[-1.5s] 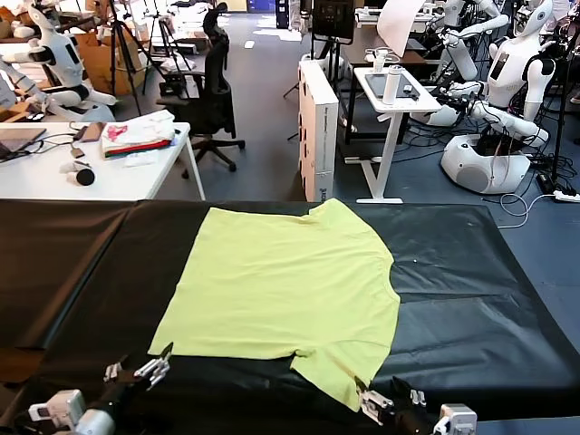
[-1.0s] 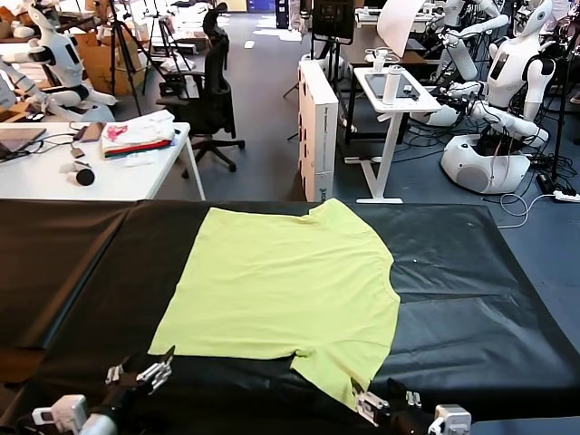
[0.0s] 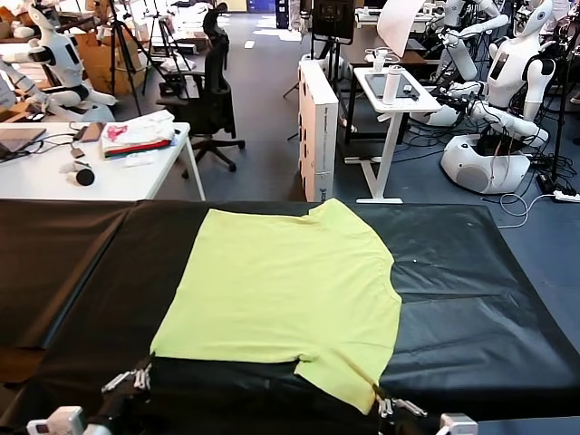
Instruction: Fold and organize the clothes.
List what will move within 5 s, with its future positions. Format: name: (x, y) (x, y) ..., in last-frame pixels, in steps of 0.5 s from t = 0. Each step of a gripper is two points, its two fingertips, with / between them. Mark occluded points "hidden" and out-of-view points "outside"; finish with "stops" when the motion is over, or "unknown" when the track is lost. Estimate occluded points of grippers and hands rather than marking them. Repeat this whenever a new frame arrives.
lime green T-shirt: (288, 295) (288, 287) (288, 279) (287, 274) (287, 270) (287, 269) (287, 270) (287, 270) (287, 272) (283, 288) (278, 306)
robot's left gripper: (151, 353)/(155, 353) (152, 336)/(155, 335) (164, 291)/(167, 290) (168, 282)/(171, 281) (168, 279)/(171, 279) (168, 278)/(176, 277) (160, 296)/(193, 291) (162, 306)/(195, 302) (174, 309)/(180, 309) (159, 322)/(163, 322) (143, 349)/(153, 349)
robot's right gripper: (383, 390)/(379, 390) (384, 348)/(381, 348) (381, 295)/(378, 295) (377, 276)/(374, 277) (378, 271)/(375, 272) (390, 269)/(360, 270) (407, 291)/(373, 299) (403, 309)/(372, 320) (391, 315)/(388, 316) (407, 342)/(404, 342) (410, 350)/(388, 358)

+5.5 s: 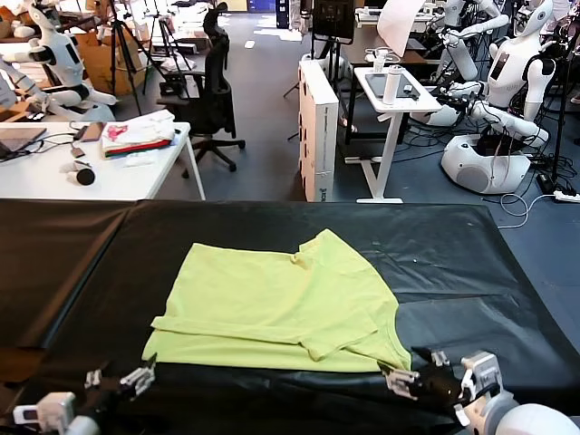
robot's left gripper: (117, 351)/(158, 346) (147, 285)/(181, 279) (163, 256)/(192, 250) (169, 247)/(198, 243) (176, 241)/(204, 238) (181, 245)/(209, 242) (190, 246)/(204, 245) (198, 246)/(202, 246) (192, 246)/(195, 246) (180, 250)/(183, 249) (168, 267)/(171, 266)
robot's right gripper: (413, 328)/(377, 339) (405, 265)/(373, 271) (377, 238)/(348, 243) (367, 232)/(339, 236) (367, 237)/(338, 242) (366, 240)/(338, 245) (355, 243)/(345, 244) (351, 244)/(349, 244) (360, 237)/(357, 238) (372, 258)/(370, 259) (380, 286)/(377, 286)

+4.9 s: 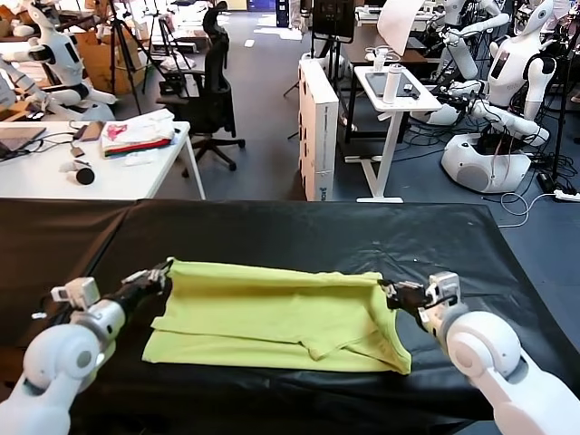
lime green T-shirt: (275, 319) (277, 328) (277, 332) (277, 333) (277, 333) (277, 333) (277, 333) (276, 331) stops
robot's left gripper: (171, 262)/(175, 261) (163, 292)/(167, 292) (157, 314)/(161, 313) (137, 331)/(160, 326) (140, 302)/(172, 293) (158, 296)/(189, 288) (170, 297)/(188, 293) (170, 292)/(173, 291) (162, 283)/(179, 279) (143, 287)/(176, 283) (144, 311)/(175, 305)
robot's right gripper: (380, 281)/(377, 282) (383, 301)/(380, 302) (386, 328)/(383, 328) (400, 319)/(370, 328) (415, 290)/(381, 294) (401, 286)/(369, 288) (388, 289)/(379, 290) (391, 287)/(388, 287) (403, 268)/(376, 268) (431, 264)/(393, 271) (456, 294)/(414, 302)

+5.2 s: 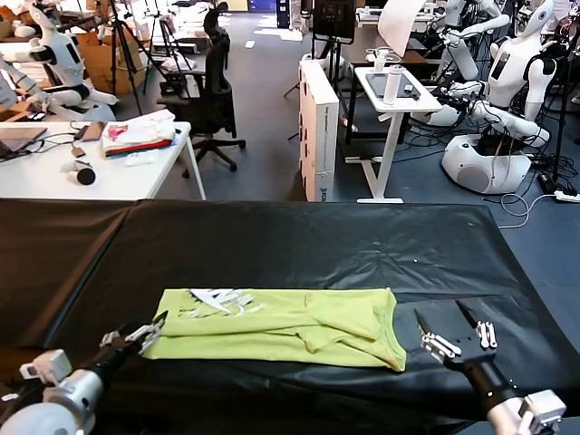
lime green T-shirt: (276, 327) (276, 327) (276, 327) (276, 327) (258, 325) (213, 321) (237, 322) (257, 323) (267, 323) (271, 324) (272, 324)
robot's left gripper: (139, 318)/(170, 311) (151, 327)/(180, 319) (157, 326)/(185, 318) (162, 325)/(187, 317) (166, 315)/(170, 314) (107, 297)/(112, 296) (195, 311)/(199, 310) (262, 304)/(265, 304) (303, 313)/(307, 312) (313, 313)/(317, 313) (295, 312)/(326, 311)
robot's right gripper: (455, 299)/(413, 307) (453, 302)/(410, 309) (448, 302)/(406, 308) (446, 302)/(404, 308) (445, 301)/(403, 307) (440, 298)/(398, 303) (442, 303)/(400, 307) (441, 307)/(400, 311) (441, 310)/(400, 313) (442, 311)/(401, 315) (431, 308)/(391, 314)

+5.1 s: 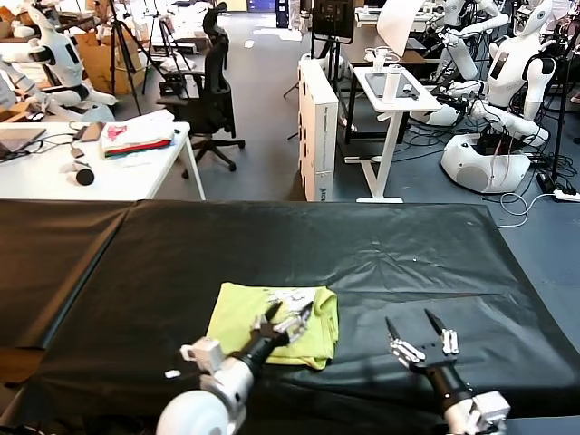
lime green T-shirt: (273, 324) (273, 324) (273, 324) (273, 324) (273, 324) (273, 324) (263, 322) (203, 305) (162, 290) (236, 295) (266, 304)
robot's left gripper: (286, 304)/(318, 303) (228, 288)/(261, 289) (217, 293)/(251, 294) (205, 292)/(239, 292) (206, 307)/(236, 302) (213, 312)/(235, 306) (219, 305)/(223, 304) (147, 277)/(152, 277) (134, 254)/(139, 253) (289, 276)/(293, 275) (315, 282)/(349, 283)
robot's right gripper: (423, 306)/(384, 313) (359, 289)/(325, 306) (355, 288)/(322, 303) (377, 293)/(341, 303) (432, 287)/(391, 291) (437, 283)/(395, 287) (437, 284)/(395, 288) (429, 288)/(389, 292) (425, 292)/(385, 296) (416, 302)/(377, 307) (391, 312)/(356, 318)

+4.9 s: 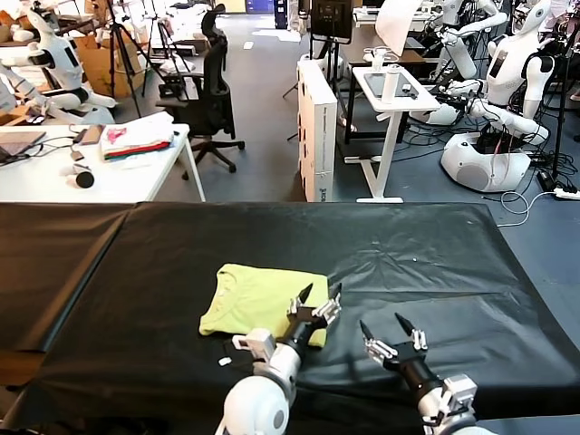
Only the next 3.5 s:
lime green T-shirt: (266, 304) (266, 304) (267, 304) (278, 304) (289, 304) (299, 304) (305, 304) (305, 304)
robot's left gripper: (316, 287)/(344, 286) (294, 261)/(331, 269) (234, 260)/(270, 281) (205, 256)/(241, 275) (182, 260)/(218, 275) (158, 281)/(195, 287) (123, 325)/(164, 328) (120, 353)/(162, 356)
robot's right gripper: (398, 309)/(362, 316) (360, 322)/(328, 326) (340, 309)/(309, 312) (335, 306)/(332, 306) (365, 295)/(362, 295) (437, 276)/(396, 284) (473, 332)/(425, 338) (467, 367)/(420, 367)

